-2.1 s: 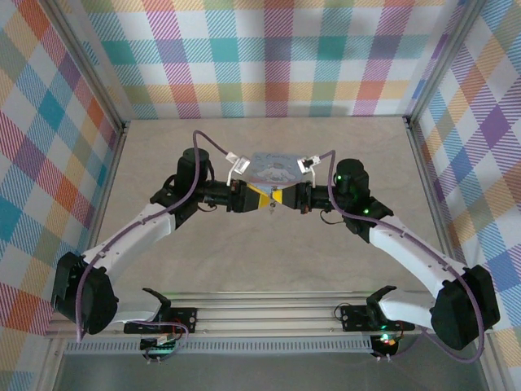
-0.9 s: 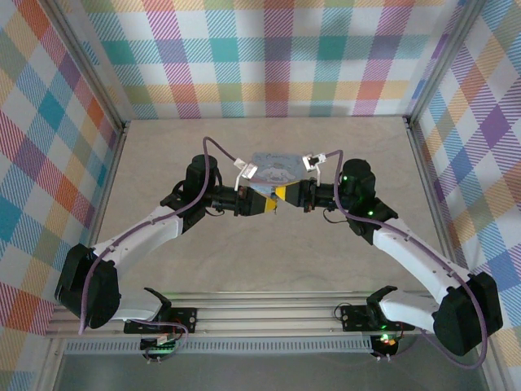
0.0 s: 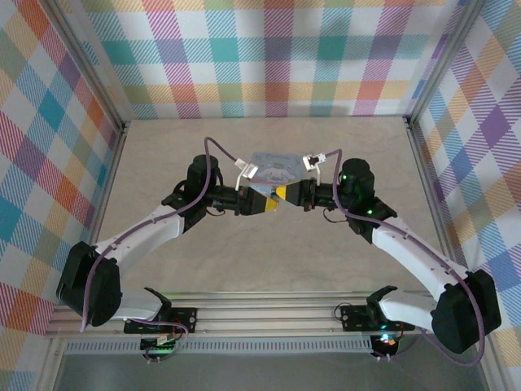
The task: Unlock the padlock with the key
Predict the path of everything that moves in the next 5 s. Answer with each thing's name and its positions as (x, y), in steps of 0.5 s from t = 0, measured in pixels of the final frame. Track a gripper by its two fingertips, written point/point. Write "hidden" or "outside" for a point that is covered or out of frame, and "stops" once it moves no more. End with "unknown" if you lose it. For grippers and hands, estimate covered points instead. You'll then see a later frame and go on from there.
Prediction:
small silver keys on ring: (275, 206) (274, 206) (274, 207) (273, 206) (257, 209) (247, 218) (243, 224) (243, 224) (243, 224) (243, 224) (250, 223)
robot's left gripper: (275, 205)/(275, 205) (273, 202)/(274, 203) (273, 203)/(274, 204) (272, 203)/(272, 203) (255, 210)/(255, 210) (244, 219)/(244, 219) (240, 223)/(240, 223) (240, 223)/(240, 223) (239, 223)/(239, 223) (239, 224)/(239, 224) (249, 225)/(249, 225)
robot's right gripper: (277, 191)/(277, 191) (276, 192)/(276, 191) (275, 192)/(275, 192) (274, 192)/(278, 191) (287, 188)/(300, 191) (267, 195)/(282, 194) (269, 196)/(281, 196) (272, 195)/(282, 195) (271, 192)/(278, 192) (272, 193)/(277, 192) (280, 202)/(285, 203)

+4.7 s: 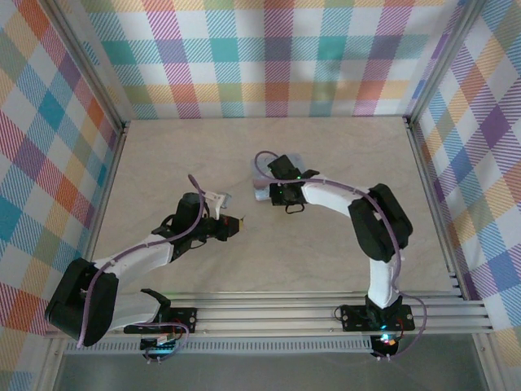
light blue tin box: (278, 176) (280, 185) (283, 193) (286, 193) stops
small silver keys on ring: (243, 223) (254, 223) (265, 222) (272, 220) (276, 219) (278, 218) stops
robot's left gripper: (241, 223)/(241, 223) (254, 224)/(254, 224) (263, 224)/(263, 224) (269, 220)/(269, 220) (274, 219)/(274, 219) (276, 218)/(276, 218) stops
robot's right gripper: (276, 197)/(282, 197) (281, 206)/(286, 207) stops

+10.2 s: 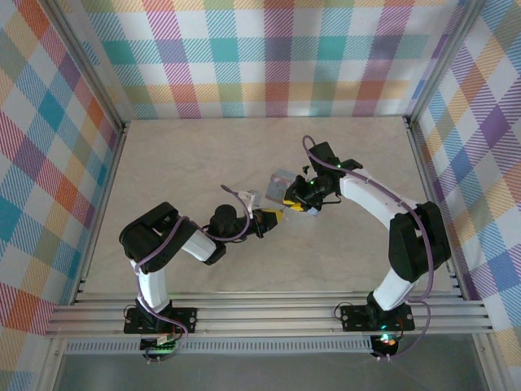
light blue tin box: (293, 192) (293, 192) (293, 192) (293, 192) (293, 192) (295, 191) (295, 192) (295, 193) (288, 197) (284, 199) (285, 200)
small teal padlock: (287, 205) (287, 206) (287, 206) (288, 206) (288, 205) (289, 205) (289, 206) (289, 208) (283, 217) (280, 222) (280, 223)
small silver keys on ring: (284, 213) (284, 214) (284, 214) (283, 214) (284, 212) (285, 212) (288, 212) (288, 213) (282, 224) (278, 230) (279, 229)
robot's left gripper: (281, 214)/(281, 214) (282, 214)/(282, 214) (282, 215)/(282, 215) (279, 212)/(279, 212) (279, 211)/(279, 211) (282, 211)/(282, 211) (286, 211)/(286, 211) (286, 211)/(286, 211) (280, 225)/(280, 225) (276, 230)/(276, 230) (276, 229)/(276, 229)
robot's right gripper: (285, 202)/(289, 205) (285, 203)/(289, 205) (285, 204)/(289, 207) (285, 205)/(289, 207) (285, 204)/(289, 207) (287, 203)/(290, 206) (286, 204)/(290, 207) (287, 206)/(291, 208) (281, 220)/(285, 222) (277, 226)/(285, 230) (285, 230)/(296, 238)

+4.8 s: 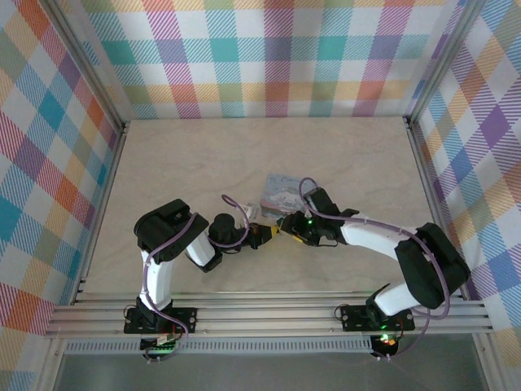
robot's right gripper: (283, 229)/(293, 235) (282, 224)/(292, 234) (280, 219)/(289, 229) (280, 217)/(289, 228) (279, 213)/(288, 223) (279, 212)/(285, 218) (278, 213)/(285, 219) (277, 213)/(281, 216) (278, 213)/(282, 215) (277, 218)/(281, 221) (280, 222)/(293, 230)

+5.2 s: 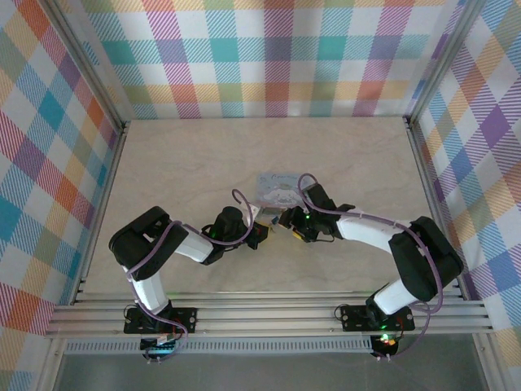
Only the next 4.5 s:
robot's left gripper: (268, 228)/(268, 228) (271, 227)/(271, 227) (274, 226)/(274, 226) (274, 226)/(274, 226) (276, 225)/(276, 225) (273, 226)/(273, 226) (272, 230)/(272, 230) (257, 222)/(267, 228) (256, 236)/(263, 235) (269, 231)/(273, 230)
robot's right gripper: (282, 223)/(293, 232) (282, 213)/(292, 223) (276, 214)/(287, 223) (277, 213)/(283, 218) (275, 212)/(282, 219) (276, 215)/(277, 216) (274, 218)/(276, 220) (275, 224)/(277, 226) stops

